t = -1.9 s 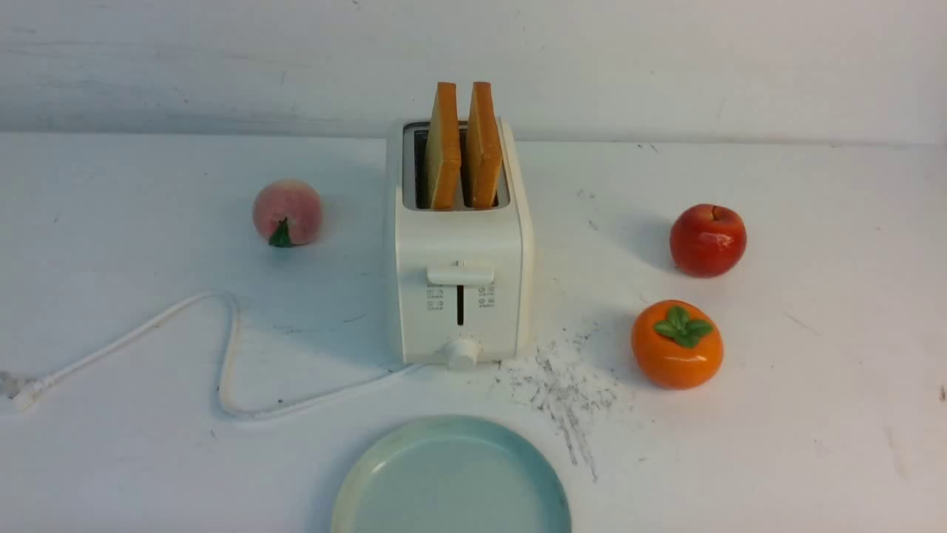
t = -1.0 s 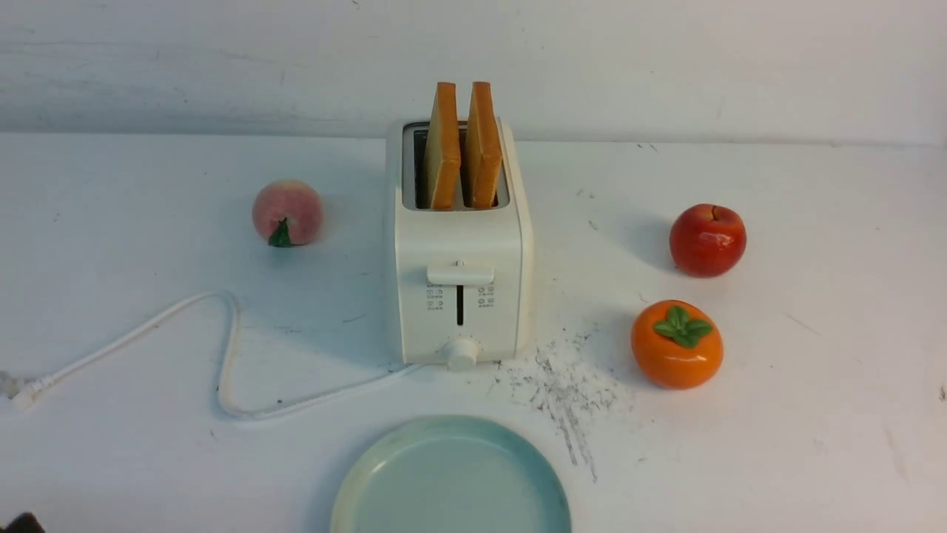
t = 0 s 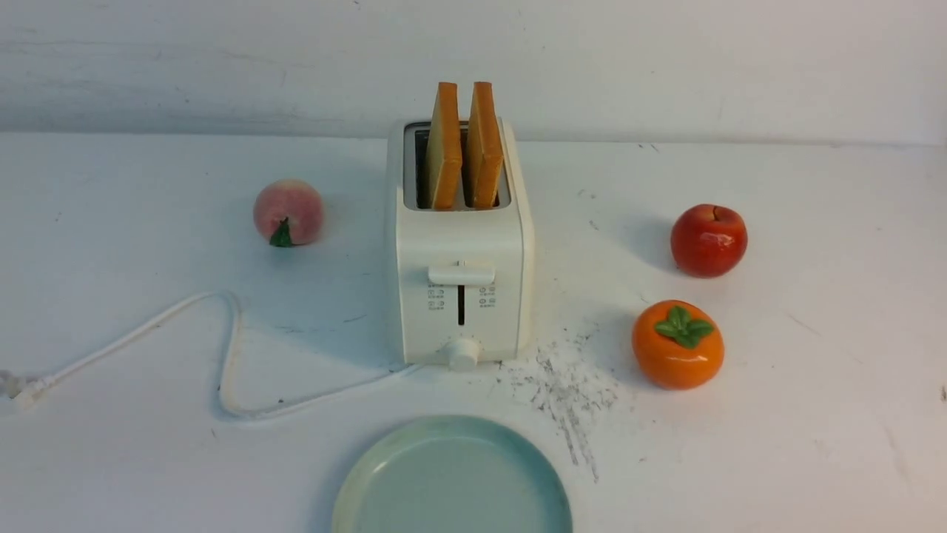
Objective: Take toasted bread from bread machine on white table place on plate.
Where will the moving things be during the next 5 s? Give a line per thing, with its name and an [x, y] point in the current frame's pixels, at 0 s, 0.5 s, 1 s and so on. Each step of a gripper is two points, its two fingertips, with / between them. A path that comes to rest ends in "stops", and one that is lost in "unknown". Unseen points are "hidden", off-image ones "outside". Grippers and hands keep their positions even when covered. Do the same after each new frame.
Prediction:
toast slice: [442, 145] [442, 145] [443, 146] [444, 147] [431, 145] [373, 44] [409, 195] [445, 346] [481, 497] [458, 501] [456, 504]
robot's left gripper: outside [202, 331]/[202, 331] [357, 169]/[358, 169] [399, 138]/[463, 144] [418, 154]/[453, 160] outside [410, 330]/[420, 334] [446, 461]/[454, 466] [439, 480]/[446, 485] [395, 459]/[429, 484] [342, 349]/[370, 364]
robot's right gripper: outside outside outside outside outside outside outside outside outside [876, 530]/[881, 529] [872, 421]/[877, 421]

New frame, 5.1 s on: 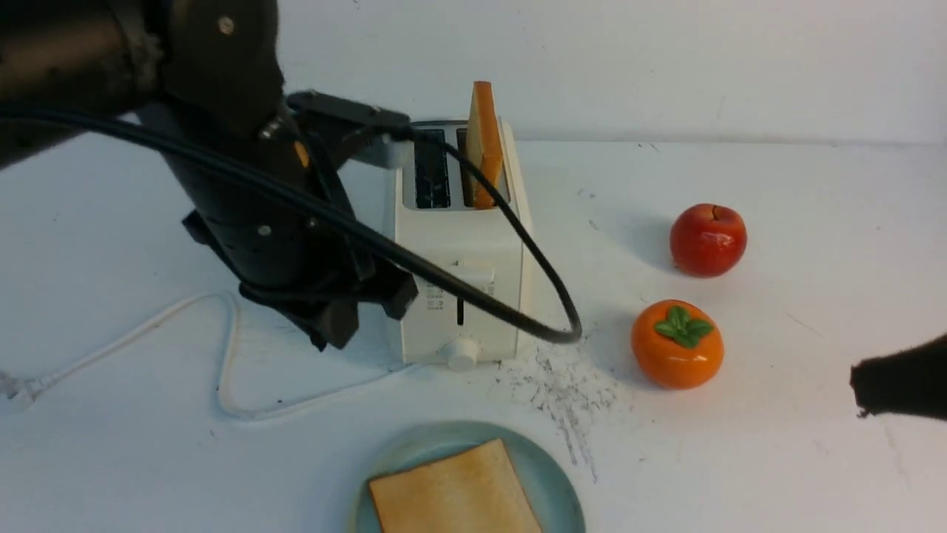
toast slice: [482, 144] [483, 144] [484, 137] [480, 104] [579, 189] [500, 445] [475, 483] [481, 495] [485, 502] stops
robot's left gripper: [333, 329]/[346, 334] [52, 303]/[52, 303] outside outside outside outside outside outside outside outside outside
robot's right gripper: [861, 389]/[866, 389] [620, 242]/[632, 241] [466, 112]/[521, 109] [483, 129]/[495, 128] [646, 106]/[657, 97] [520, 458]/[525, 449] [471, 462]/[489, 448] [520, 442]/[548, 405] [702, 199]/[713, 194] outside outside

